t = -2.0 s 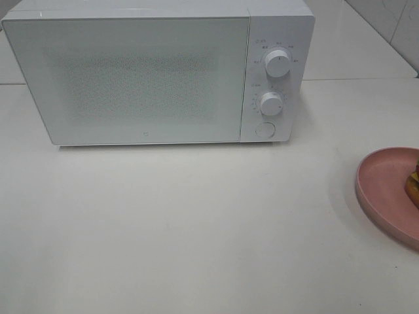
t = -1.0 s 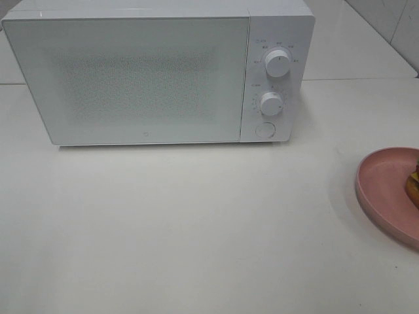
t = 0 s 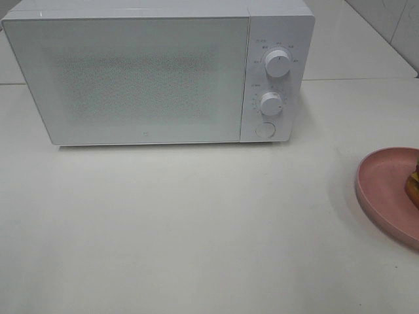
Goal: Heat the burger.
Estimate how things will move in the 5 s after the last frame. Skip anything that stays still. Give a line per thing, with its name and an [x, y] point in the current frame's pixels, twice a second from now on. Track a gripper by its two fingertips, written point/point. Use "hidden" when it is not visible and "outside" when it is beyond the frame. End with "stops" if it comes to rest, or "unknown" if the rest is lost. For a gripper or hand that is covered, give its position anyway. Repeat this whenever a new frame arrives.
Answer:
black robot gripper: outside outside [393, 102]/[397, 90] [371, 86]/[376, 74] [342, 96]/[348, 86] [313, 111]/[319, 103] [292, 130]/[297, 123] [283, 132]/[288, 127] [292, 129]/[296, 130] [302, 127]/[304, 134] [299, 133]/[301, 142]

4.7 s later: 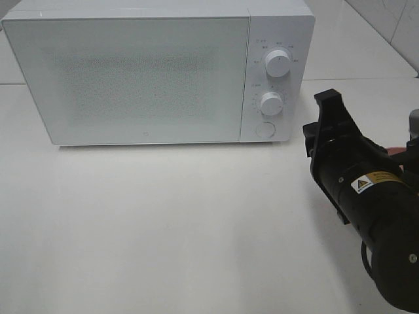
white microwave door: [136, 80] [136, 80] [136, 80] [136, 80] [136, 80] [136, 80] [136, 80] [136, 80] [135, 81] [122, 102] [109, 123]
black robot gripper: [306, 126]/[308, 135] [294, 138]/[296, 147] [283, 149]/[284, 158] [274, 143]/[275, 151] [265, 133]/[266, 140] [259, 127]/[259, 134] stops

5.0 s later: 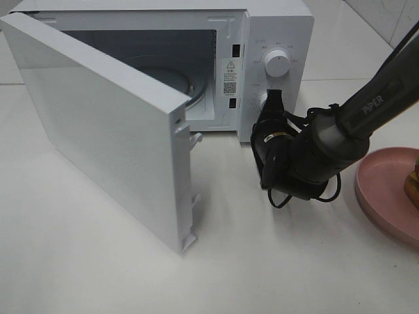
white microwave door: [109, 123] [75, 144] [47, 162] stops
black robot gripper: [259, 126]/[260, 132] [260, 125]/[260, 131] [259, 125]/[260, 133] [263, 142]/[262, 151] [249, 150]/[247, 161] [261, 153]/[259, 172] [301, 161]/[299, 189] [338, 162]/[335, 199] [343, 164]/[343, 197] [336, 178]/[338, 209] [345, 188]/[344, 212]

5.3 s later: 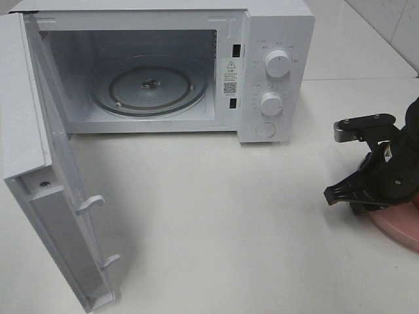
pink plate: [396, 196] [396, 196] [399, 196] [401, 195] [403, 193] [404, 186] [397, 192] [391, 198] [380, 205] [361, 201] [310, 192]
burger: [415, 187] [415, 187] hidden hidden hidden hidden hidden [410, 164] [396, 169] [370, 162] [303, 150]
black robot gripper: [360, 195]/[357, 209] [363, 193]/[361, 206] [373, 199]/[370, 212] [382, 206]/[379, 218] [388, 209]/[385, 221] [388, 208]/[384, 219] [387, 222]/[384, 233] [386, 236]/[384, 247] [383, 252]/[382, 263] [368, 252]/[367, 263] [322, 243]/[322, 255]

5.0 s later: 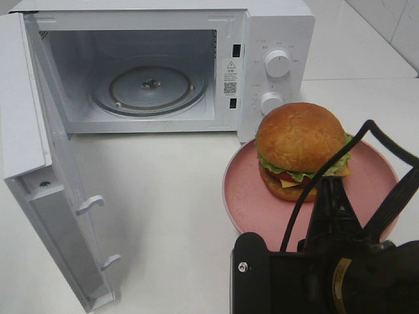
pink plate: [310, 192] [267, 200] [228, 187] [203, 162] [193, 169] [163, 152] [147, 135] [142, 122] [137, 109] [132, 97] [139, 86]
burger: [303, 150] [253, 158] [213, 147] [187, 121] [178, 132] [150, 117] [135, 103] [130, 90] [125, 78] [120, 65] [129, 59]
black robot gripper: [322, 243]/[322, 255] [285, 249]/[286, 261] [258, 231]/[260, 243] [244, 198]/[245, 210] [232, 200]/[234, 211] [195, 175]/[197, 186] [174, 152]/[176, 162] [166, 138]/[168, 148] [158, 124]/[160, 134] [150, 110]/[151, 120] [152, 100]/[154, 109]

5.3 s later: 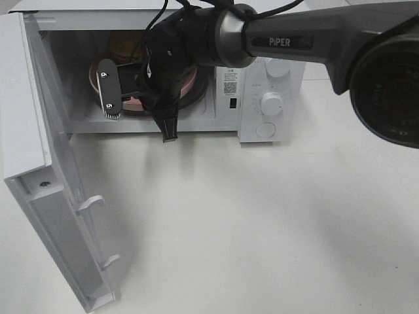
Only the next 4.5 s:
black robot gripper: [154, 94]/[155, 103] [149, 91]/[150, 100] [148, 85]/[149, 107] [153, 80]/[151, 115] [157, 73]/[154, 123] [168, 73]/[166, 140] [188, 84]/[183, 157] [228, 106]/[210, 170] [277, 135]/[247, 190] [349, 185]/[319, 233]

